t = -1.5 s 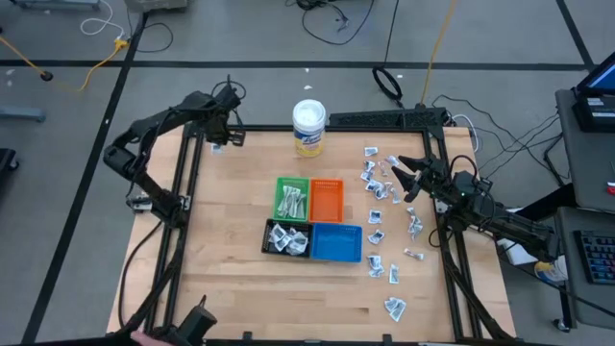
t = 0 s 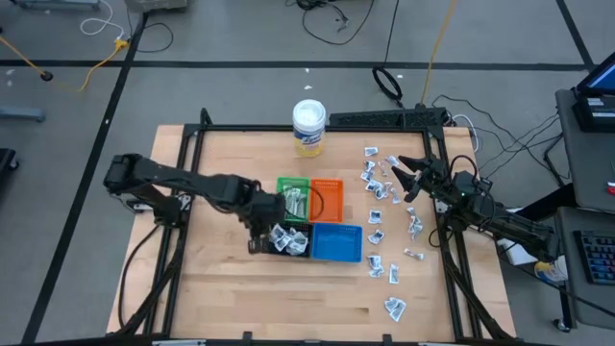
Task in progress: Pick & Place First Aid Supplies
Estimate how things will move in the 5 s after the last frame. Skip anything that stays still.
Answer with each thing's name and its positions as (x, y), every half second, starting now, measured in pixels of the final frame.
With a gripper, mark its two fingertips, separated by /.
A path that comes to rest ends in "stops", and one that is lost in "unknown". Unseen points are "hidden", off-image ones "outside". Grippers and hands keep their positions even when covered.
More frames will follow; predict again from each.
robot's left gripper: (270, 230)/(270, 230) (291, 236)/(291, 236) (291, 211)/(292, 229) (257, 159)/(266, 184) (232, 150)/(245, 170) (226, 151)/(239, 170) stops
robot's right gripper: (393, 167)/(399, 157) (393, 167)/(399, 157) (393, 167)/(399, 157) (393, 167)/(399, 157) (393, 167)/(399, 157) (393, 167)/(399, 157) (393, 167)/(399, 157) (393, 167)/(399, 157) (394, 166)/(400, 157) (395, 170)/(401, 158) (398, 188)/(405, 179)

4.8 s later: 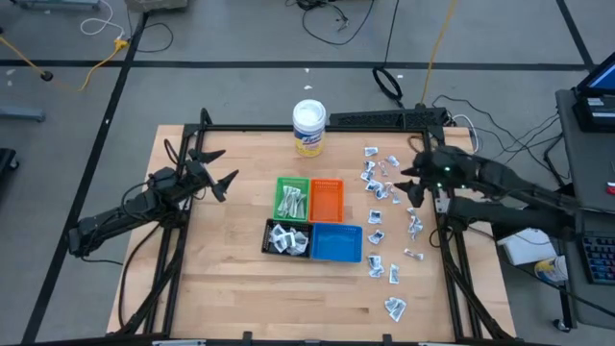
narrow white sachet: (394, 274) (394, 274) (394, 274) (394, 274) hidden hidden hidden hidden hidden (339, 203) hidden
robot's right gripper: (395, 182)/(401, 171) (401, 207)/(405, 194) (406, 245)/(411, 231) (399, 254)/(410, 244) (395, 266)/(406, 255) (388, 278)/(398, 267) (394, 271)/(395, 270) (393, 265)/(393, 265) (374, 243)/(374, 243) (346, 213)/(346, 213) (325, 185)/(325, 185)

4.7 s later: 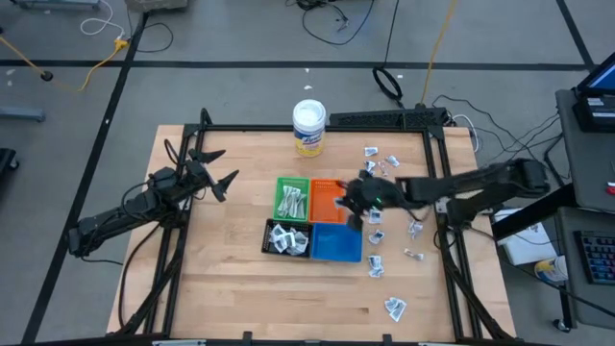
narrow white sachet: (339, 203) hidden hidden hidden hidden (324, 202) stops
robot's right gripper: (334, 199)/(334, 199) (324, 184)/(324, 184) (324, 195)/(324, 195) (324, 200)/(326, 192) (337, 197)/(345, 191) (359, 222)/(369, 218) (390, 278)/(402, 275) (403, 299)/(415, 297) (393, 312)/(404, 309) (400, 314)/(411, 310) (411, 314)/(411, 314)

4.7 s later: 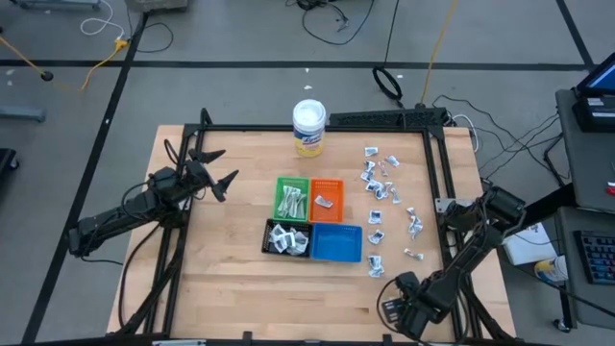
narrow white sachet: hidden hidden hidden (375, 237) (372, 220) (354, 205) (328, 202) (322, 202) stops
robot's right gripper: (403, 315)/(413, 312) (413, 312)/(413, 312) (413, 292)/(413, 292) (388, 256)/(388, 256) (377, 211)/(377, 211) (346, 195)/(346, 195) (330, 195)/(330, 195) (325, 198)/(327, 197) (333, 199)/(338, 192) (358, 214)/(360, 205) (397, 236)/(399, 227)

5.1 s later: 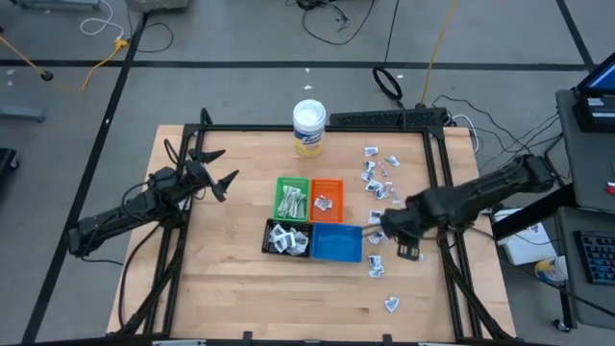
robot's right gripper: (403, 240)/(404, 231) (410, 253)/(412, 245) (409, 256)/(410, 250) (410, 253)/(410, 252) (414, 248)/(414, 248) (376, 232)/(376, 232) (342, 208)/(342, 208) (329, 203)/(329, 203) (322, 206)/(322, 206) (320, 210)/(323, 203) (323, 193)/(333, 188)

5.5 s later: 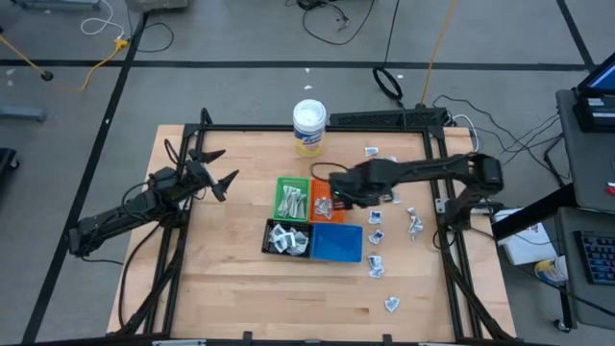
narrow white sachet: (413, 226) (413, 226) (410, 226) (407, 225) (402, 223) (378, 210) (352, 199) hidden hidden (326, 205) (326, 205)
robot's right gripper: (351, 204)/(363, 202) (390, 211)/(402, 212) (404, 217)/(416, 219) (404, 217)/(412, 219) (397, 214)/(398, 214) (375, 203)/(375, 203) (335, 192)/(335, 192) (325, 199)/(325, 199) (321, 206)/(322, 203) (323, 198)/(330, 187) (347, 197)/(355, 187)

